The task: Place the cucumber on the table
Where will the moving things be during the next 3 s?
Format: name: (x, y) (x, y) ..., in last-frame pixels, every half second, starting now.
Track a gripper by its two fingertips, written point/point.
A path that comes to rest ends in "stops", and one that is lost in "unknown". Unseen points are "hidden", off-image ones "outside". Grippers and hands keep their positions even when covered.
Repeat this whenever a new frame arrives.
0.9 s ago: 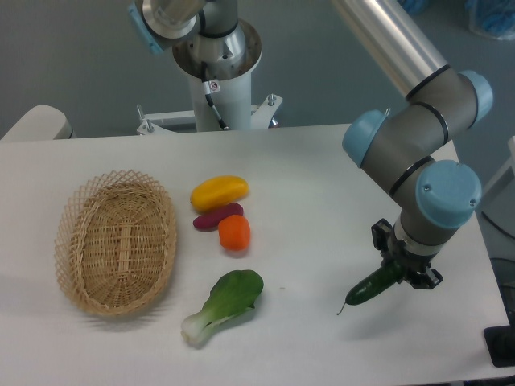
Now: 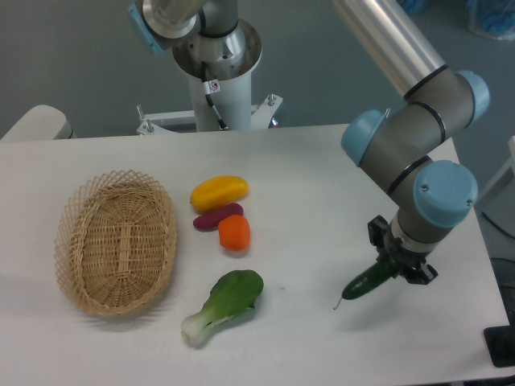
green cucumber: (373, 277) (353, 250) (333, 223) (326, 219) (330, 234) stops
gripper: (395, 272)/(386, 263) (366, 245)/(359, 236) (351, 216)/(345, 207) (335, 204)/(325, 191) (343, 215)/(318, 184) (366, 228)/(338, 197) (390, 250)/(359, 216)

